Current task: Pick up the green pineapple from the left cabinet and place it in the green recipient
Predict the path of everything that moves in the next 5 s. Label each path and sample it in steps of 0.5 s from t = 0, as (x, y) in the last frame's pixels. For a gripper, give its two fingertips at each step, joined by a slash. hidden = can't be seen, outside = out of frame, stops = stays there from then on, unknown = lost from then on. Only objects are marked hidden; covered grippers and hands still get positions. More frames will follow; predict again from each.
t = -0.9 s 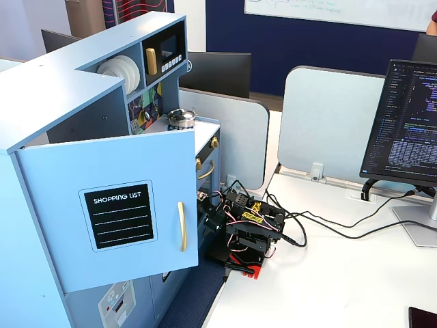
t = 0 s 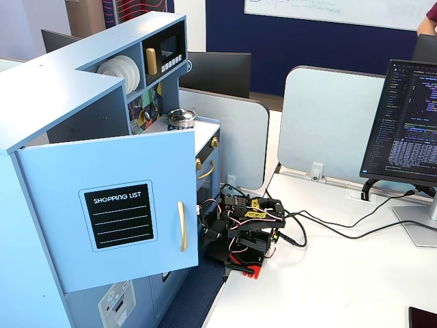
black robot gripper: (182, 244)/(184, 247) (169, 229)/(171, 234) (159, 220)/(160, 228) (150, 212)/(149, 226) (138, 209)/(136, 226) (127, 210)/(124, 227) (119, 213)/(116, 231) (114, 218)/(112, 233) (113, 222)/(111, 234) (116, 221)/(115, 230) (138, 198)/(136, 207)

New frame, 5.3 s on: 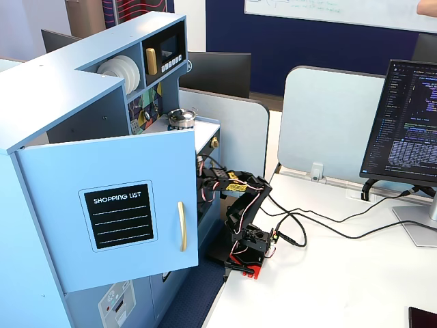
green toy pineapple: hidden hidden (187, 122) (173, 118) (155, 123) (141, 126) (134, 132) hidden hidden hidden hidden
black robot gripper: (152, 184)/(149, 193) (171, 140)/(167, 148) (175, 119)/(171, 127) (165, 118)/(159, 126) (150, 125)/(145, 132) (137, 128)/(132, 136) (131, 133)/(125, 141) (136, 130)/(125, 143) (148, 148)/(139, 159) (162, 171)/(157, 178) (176, 203)/(174, 208)

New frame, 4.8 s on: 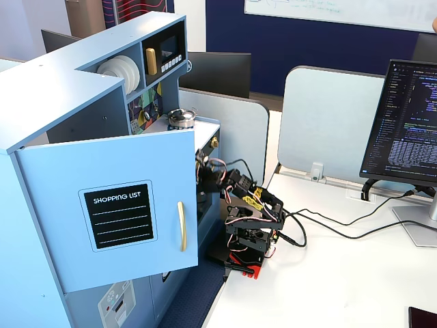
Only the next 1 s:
black robot gripper: (171, 184)/(167, 190) (183, 231)/(184, 235) (189, 242)/(192, 245)

